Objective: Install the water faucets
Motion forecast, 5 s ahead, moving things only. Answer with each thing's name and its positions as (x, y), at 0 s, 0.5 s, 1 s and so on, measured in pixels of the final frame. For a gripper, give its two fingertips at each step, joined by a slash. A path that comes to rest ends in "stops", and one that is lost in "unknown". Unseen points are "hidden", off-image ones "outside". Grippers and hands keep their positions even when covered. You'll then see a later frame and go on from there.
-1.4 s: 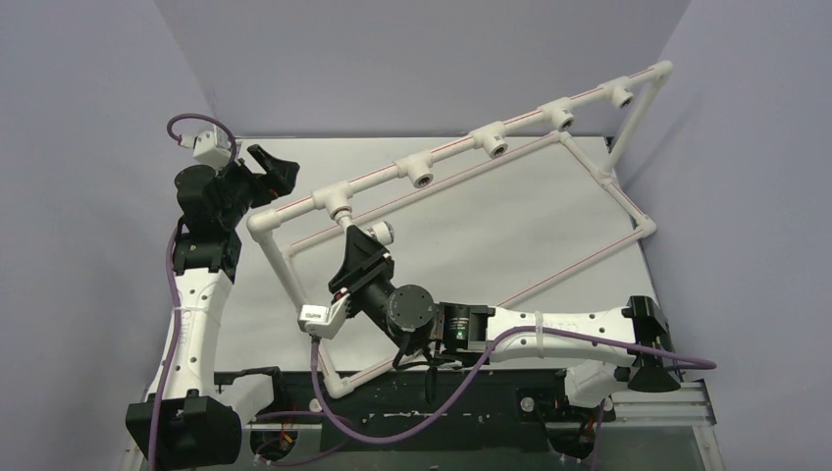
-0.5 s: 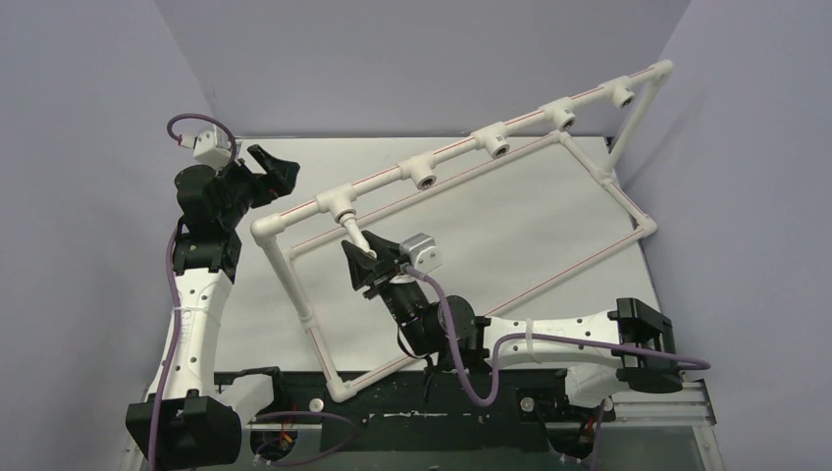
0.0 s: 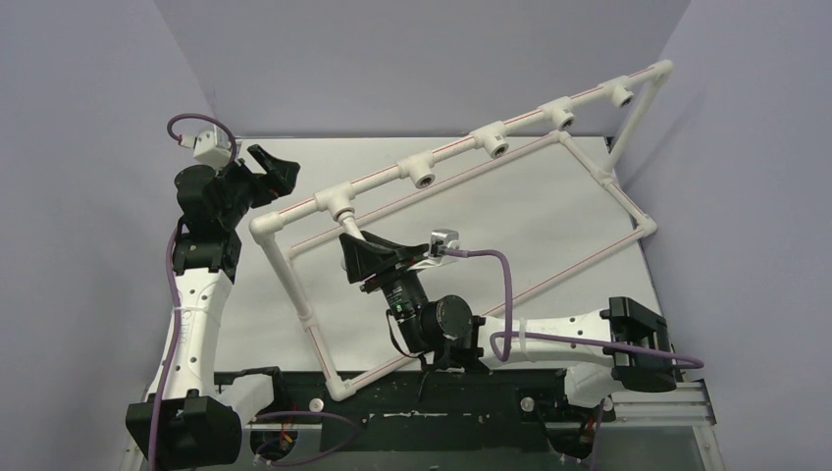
robot's right gripper: (345, 232)/(360, 231) (341, 232)/(371, 229) (333, 231)/(374, 221) (332, 244)/(371, 232) (343, 240)/(356, 236) (342, 239)/(353, 239) (340, 235)/(346, 239) (340, 233)/(344, 238) (349, 229)/(363, 244) (377, 230)/(409, 227) (373, 240)/(408, 203)

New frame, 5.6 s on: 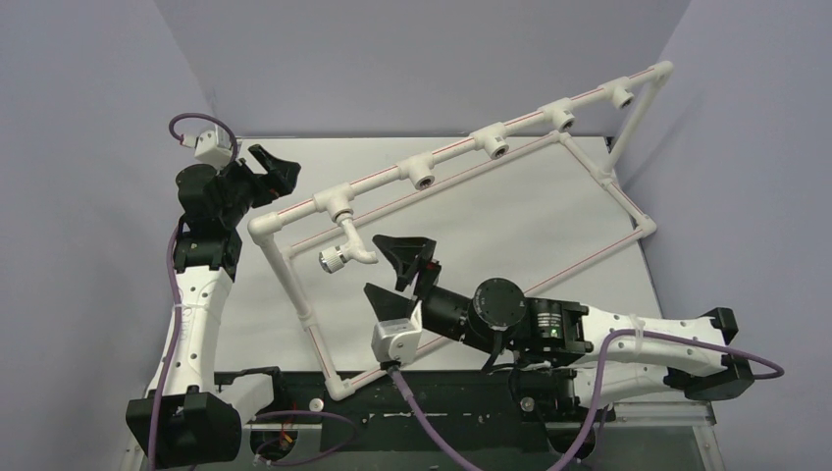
white plastic faucet: (348, 246) (348, 246) (348, 246) (345, 242) (345, 239) (360, 236) stops
robot's right gripper: (365, 285)/(372, 239) (357, 268)/(349, 242) (352, 250)/(346, 236) (342, 241)/(344, 233) (341, 234)/(355, 226) (349, 234)/(363, 232) (350, 231)/(356, 236) (350, 231)/(355, 238) (353, 238)/(372, 248) (374, 242)/(402, 239) (374, 250)/(408, 219)

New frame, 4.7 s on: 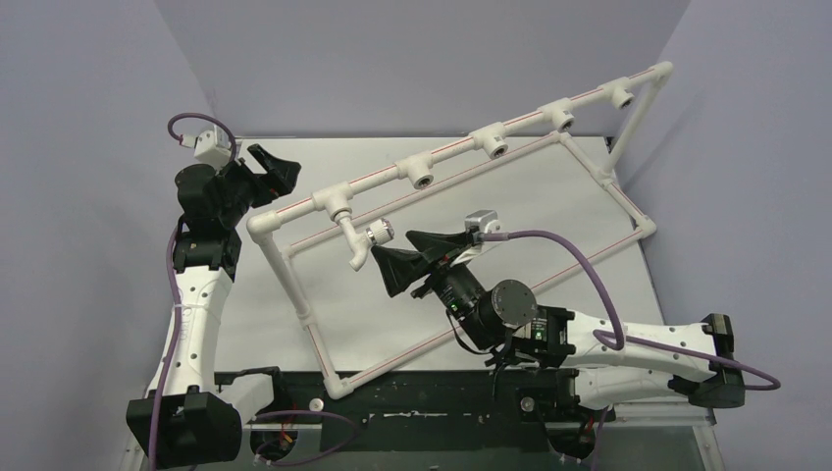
robot's right gripper: (374, 247)/(407, 232) (372, 260)/(401, 215) (364, 277)/(367, 236) (366, 254)/(360, 230) (358, 242)/(354, 232) (353, 238)/(355, 230) (348, 238)/(360, 228) (344, 241)/(365, 228) (340, 239)/(387, 210) (336, 258)/(376, 214) (334, 263)/(359, 231)

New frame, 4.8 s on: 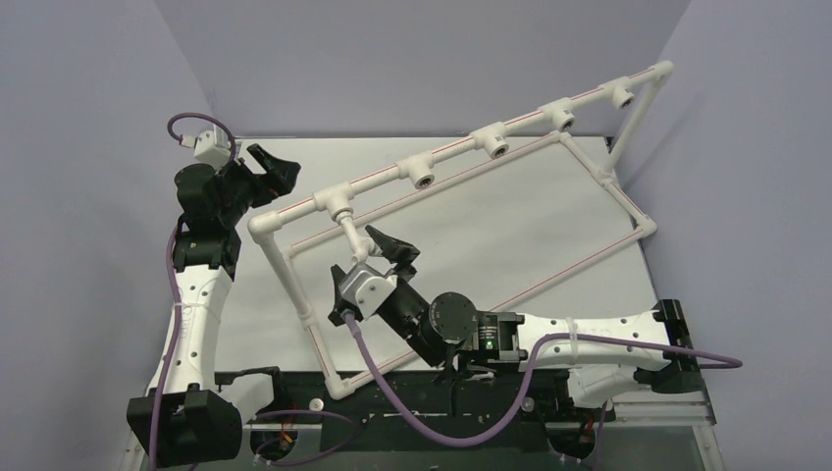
robot's left gripper: (267, 174)/(297, 164) (267, 174)/(297, 164) (267, 174)/(297, 163) (267, 174)/(297, 163) (268, 174)/(297, 163) (268, 174)/(297, 163) (275, 167)/(304, 156) (250, 114)/(284, 104) (284, 114)/(312, 115) (323, 141)/(356, 160) (320, 155)/(354, 180)
robot's right gripper: (334, 265)/(365, 228) (340, 250)/(359, 227) (343, 229)/(353, 219) (339, 227)/(355, 216) (335, 230)/(355, 217) (353, 217)/(402, 187) (433, 212)/(489, 188) (460, 230)/(512, 213) (501, 223)/(545, 217) (541, 243)/(581, 248) (536, 244)/(574, 246)

